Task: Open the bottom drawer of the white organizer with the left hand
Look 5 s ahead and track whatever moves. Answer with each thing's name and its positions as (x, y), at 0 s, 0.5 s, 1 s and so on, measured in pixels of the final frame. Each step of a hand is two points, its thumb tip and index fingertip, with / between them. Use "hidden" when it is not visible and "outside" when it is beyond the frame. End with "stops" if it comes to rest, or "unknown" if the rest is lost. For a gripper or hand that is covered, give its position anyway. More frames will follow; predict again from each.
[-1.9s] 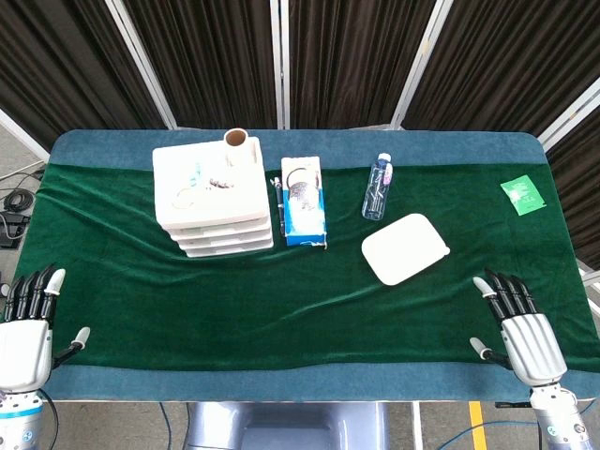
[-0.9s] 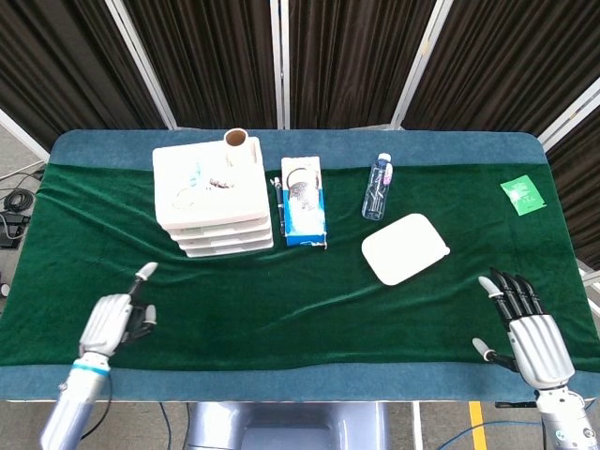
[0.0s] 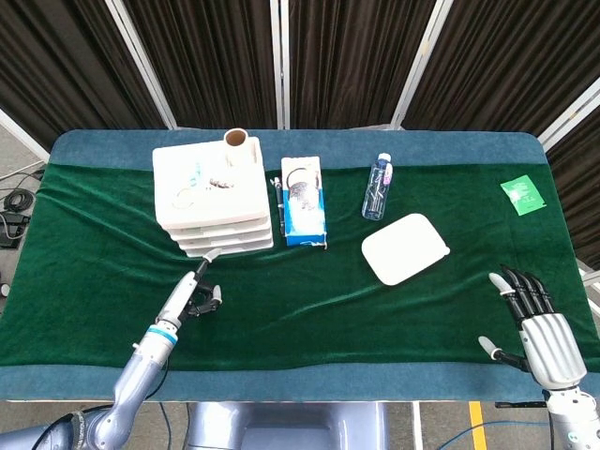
left robot hand: (217, 288)/(219, 250) (227, 284)/(229, 248) (225, 279)/(225, 245) (225, 274)/(222, 243) (230, 272)/(223, 243) (235, 270)/(229, 242) (236, 270)/(235, 242) (238, 273)/(238, 245) (239, 279)/(241, 250) (237, 284)/(241, 254) (232, 286)/(236, 257)

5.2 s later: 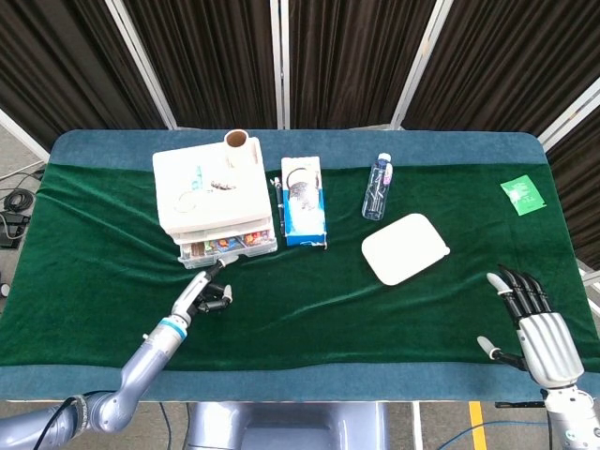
translucent organizer drawer: (224, 232) (224, 232) (224, 232) (224, 232) (224, 232) (224, 232) (225, 236) (227, 243) (228, 247) stops
left robot hand: (229, 287)/(232, 258) (216, 312)/(226, 275) (196, 306)/(203, 264) (188, 289)/(193, 249) (205, 281)/(210, 244) (212, 280)/(213, 252) (215, 280)/(216, 258) (218, 286)/(220, 265) (221, 291)/(223, 270) (223, 295)/(225, 273) (224, 298)/(227, 276)

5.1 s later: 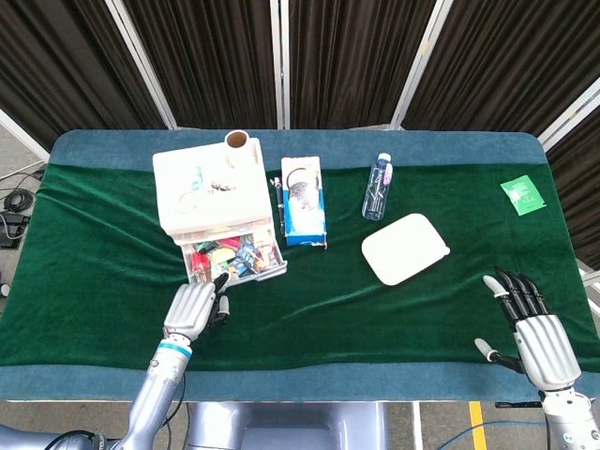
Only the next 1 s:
left robot hand: (224, 298)/(228, 277) (222, 296)/(222, 265) (212, 299)/(215, 260)

